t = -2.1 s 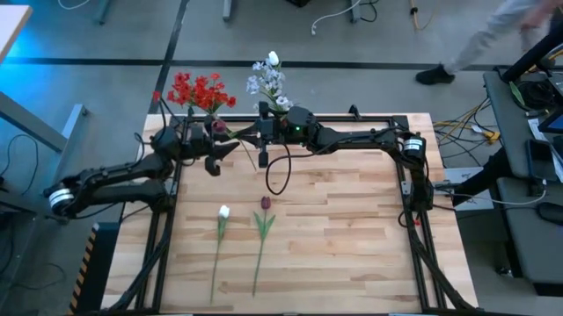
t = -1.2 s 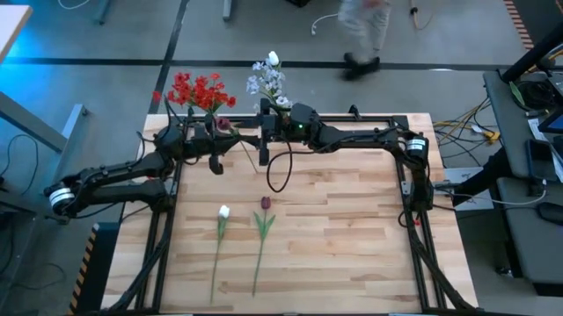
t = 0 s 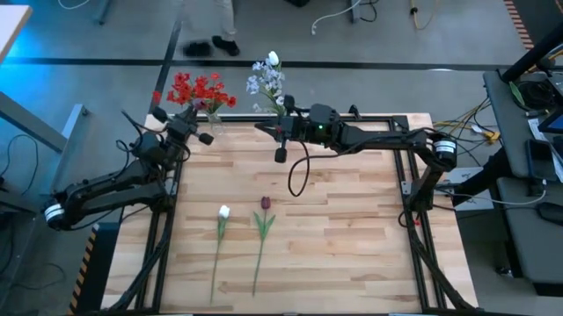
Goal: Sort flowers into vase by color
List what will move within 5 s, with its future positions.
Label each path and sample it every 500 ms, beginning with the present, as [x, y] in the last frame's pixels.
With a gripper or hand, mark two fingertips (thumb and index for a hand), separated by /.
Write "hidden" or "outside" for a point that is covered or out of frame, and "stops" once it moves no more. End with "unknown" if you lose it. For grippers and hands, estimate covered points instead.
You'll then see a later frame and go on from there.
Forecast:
robot's left gripper: [198, 103]/[198, 103] [197, 100]/[197, 100] [198, 97]/[198, 97] [202, 98]/[202, 98] [203, 100]/[203, 100] [203, 101]/[207, 102] [201, 104]/[210, 109] [193, 108]/[204, 113] [192, 116]/[203, 122] [198, 126]/[209, 132] [210, 142]/[219, 149]
robot's right gripper: [256, 125]/[256, 125] [255, 125]/[255, 125] [255, 125]/[255, 125] [255, 125]/[255, 125] [255, 125]/[255, 125] [255, 125]/[255, 125] [255, 125]/[255, 125] [255, 126]/[255, 125] [257, 125]/[257, 125] [258, 128]/[258, 128] [265, 139]/[265, 139]

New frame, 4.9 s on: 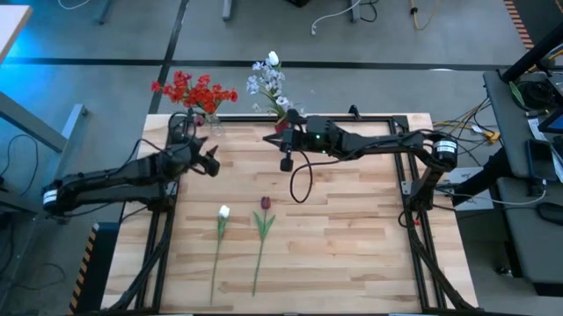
white tulip: [219, 243] [219, 243] [219, 243] [219, 243] [219, 243] [222, 232] [245, 204] [260, 172] [268, 152] [267, 147] [268, 145]
robot's left gripper: [208, 138]/[217, 145] [214, 159]/[222, 166] [221, 191]/[227, 197] [214, 221]/[221, 225] [219, 227]/[224, 230] [228, 221]/[229, 221] [256, 196]/[256, 196] [267, 154]/[267, 154] [270, 144]/[270, 144] [268, 139]/[268, 139] [268, 138]/[268, 138]
robot's right gripper: [263, 138]/[263, 138] [277, 143]/[277, 143] [284, 149]/[284, 149] [284, 155]/[284, 155] [284, 156]/[284, 156] [286, 163]/[286, 163] [291, 155]/[291, 155] [291, 150]/[291, 150] [286, 150]/[286, 146] [282, 149]/[284, 141] [281, 149]/[283, 141]

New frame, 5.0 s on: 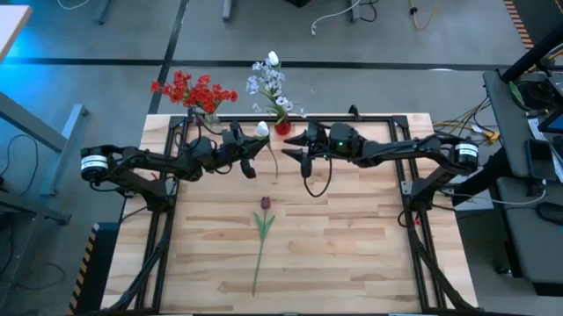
white tulip: [268, 145] [268, 145] [269, 142] [272, 133] [295, 122] [303, 112] [293, 105] [283, 98] [284, 106] stops
human hand: outside outside outside outside outside outside outside [324, 296]/[327, 284] [321, 298]/[308, 281] [311, 294]/[322, 283] [316, 298]/[325, 284]
robot's right gripper: [281, 149]/[283, 141] [273, 153]/[276, 141] [263, 149]/[266, 139] [266, 142]/[266, 142] [289, 121]/[289, 120] [311, 112]/[311, 111] [293, 94]/[293, 94] [283, 97]/[283, 96] [282, 100]/[282, 92] [281, 100]/[281, 89] [280, 106]/[282, 91]

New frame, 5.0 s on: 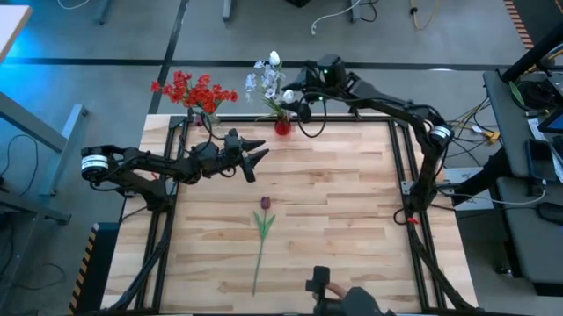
white tulip: [282, 107] [289, 115] [297, 116] [298, 116] [299, 116] [300, 115] [298, 114] [295, 111] [293, 111] stops
human hand: [316, 298]/[325, 284] [335, 313]/[343, 298] outside outside outside outside outside outside [322, 312]/[334, 306] outside outside
robot's right gripper: [280, 106]/[282, 91] [289, 104]/[291, 87] [304, 100]/[305, 88] [318, 119]/[318, 118] [318, 129]/[319, 128] [300, 118]/[305, 111] [299, 110]/[299, 110] [292, 107]/[292, 106] [287, 111]/[292, 105] [292, 117]/[299, 107] [306, 119]/[313, 106]

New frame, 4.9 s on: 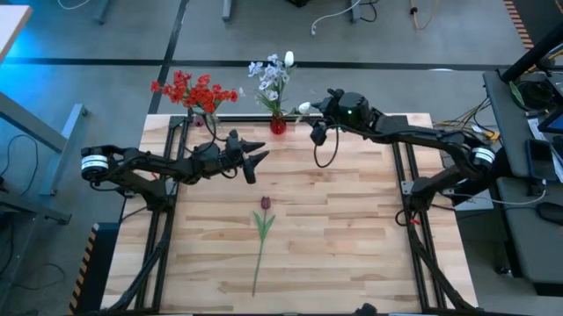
dark purple tulip: [262, 235] [262, 235] [262, 235] [262, 235] [245, 201] [230, 158] [216, 127] [207, 111] [204, 102] [203, 97] [202, 97]
robot's left gripper: [265, 144]/[269, 151] [267, 166]/[270, 173] [260, 206]/[265, 210] [264, 210]/[270, 214] [258, 187]/[258, 187] [226, 132]/[226, 132] [213, 114]/[213, 114] [206, 100]/[206, 100] [208, 91]/[208, 91] [210, 88]/[210, 88] [203, 84]/[203, 84]
robot's right gripper: [303, 118]/[310, 106] [318, 130]/[322, 122] [324, 145]/[324, 144] [324, 148]/[324, 146] [323, 147]/[324, 146] [323, 144]/[323, 143] stops

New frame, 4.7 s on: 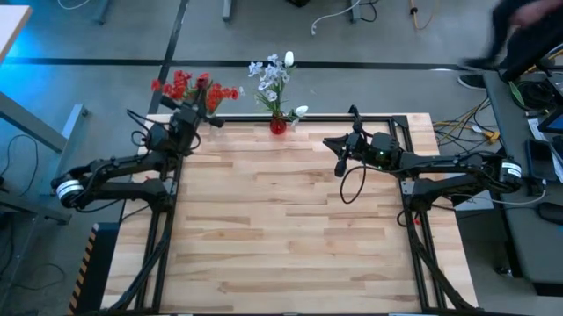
dark purple tulip: [202, 96] [202, 97] [202, 99] [200, 104] [199, 109] stops
robot's left gripper: [204, 85]/[204, 85] [204, 85]/[204, 85] [203, 87]/[203, 87] [196, 91]/[205, 94] [191, 96]/[201, 99] [195, 102]/[205, 106] [193, 107]/[203, 111] [189, 104]/[198, 109] [183, 96]/[193, 101] [173, 94]/[181, 97] [191, 99]/[192, 99]

